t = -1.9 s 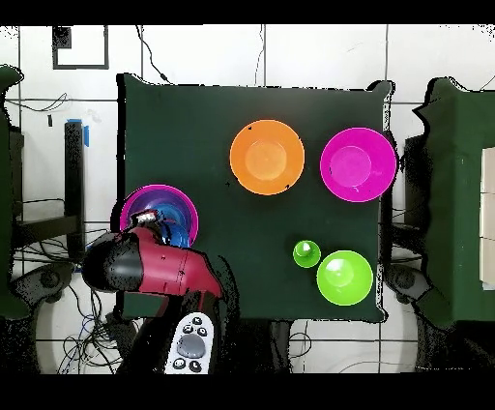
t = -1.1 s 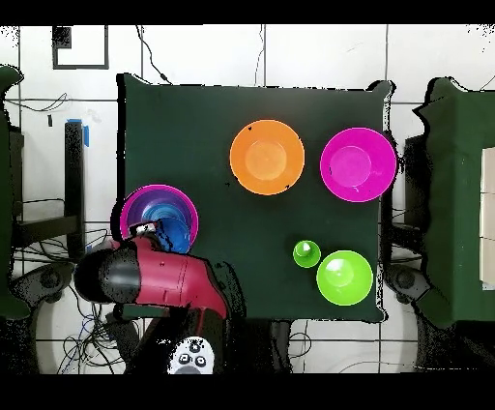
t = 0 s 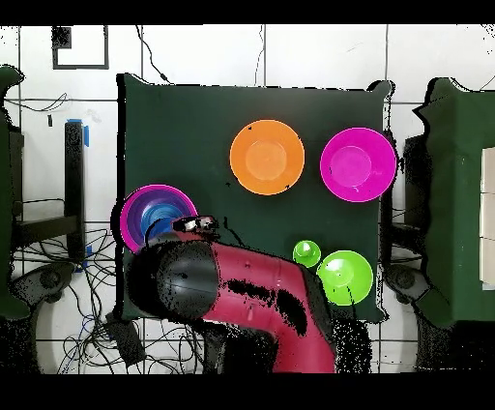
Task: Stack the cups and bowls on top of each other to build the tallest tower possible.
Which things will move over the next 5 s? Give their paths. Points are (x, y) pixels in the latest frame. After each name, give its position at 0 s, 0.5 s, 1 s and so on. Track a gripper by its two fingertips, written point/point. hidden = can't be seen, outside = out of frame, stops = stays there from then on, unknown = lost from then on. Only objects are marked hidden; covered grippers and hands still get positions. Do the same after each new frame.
gripper: (219, 223)/(224, 244) (273, 202)/(280, 223) (291, 184)/(301, 203) (286, 161)/(296, 178) (278, 153)/(289, 170) (278, 147)/(289, 163) (272, 152)/(284, 166) (275, 159)/(286, 173) (299, 162)/(310, 176) (314, 167)/(326, 180) (310, 170)/(322, 182)

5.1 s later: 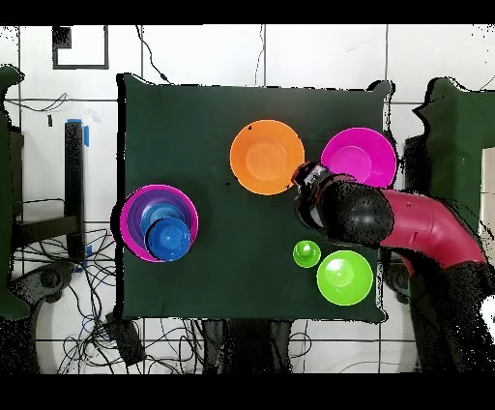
gripper: (307, 171)/(320, 183) (299, 179)/(311, 190) (303, 183)/(314, 194) (310, 187)/(321, 198) (319, 191)/(330, 204) (330, 196)/(339, 209) (331, 203)/(340, 217) (322, 212)/(330, 225) (323, 222)/(330, 235) (329, 229)/(335, 241) (327, 235)/(328, 238)

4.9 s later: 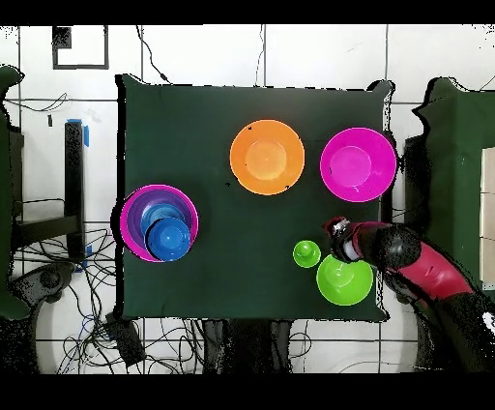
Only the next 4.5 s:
gripper: (326, 229)/(332, 242) (329, 235)/(329, 235) (332, 233)/(332, 233) (342, 229)/(342, 229) (350, 218)/(356, 232) (351, 219)/(358, 233) (341, 238)/(348, 251) (331, 248)/(338, 261) (327, 252)/(334, 264) (323, 251)/(330, 263)

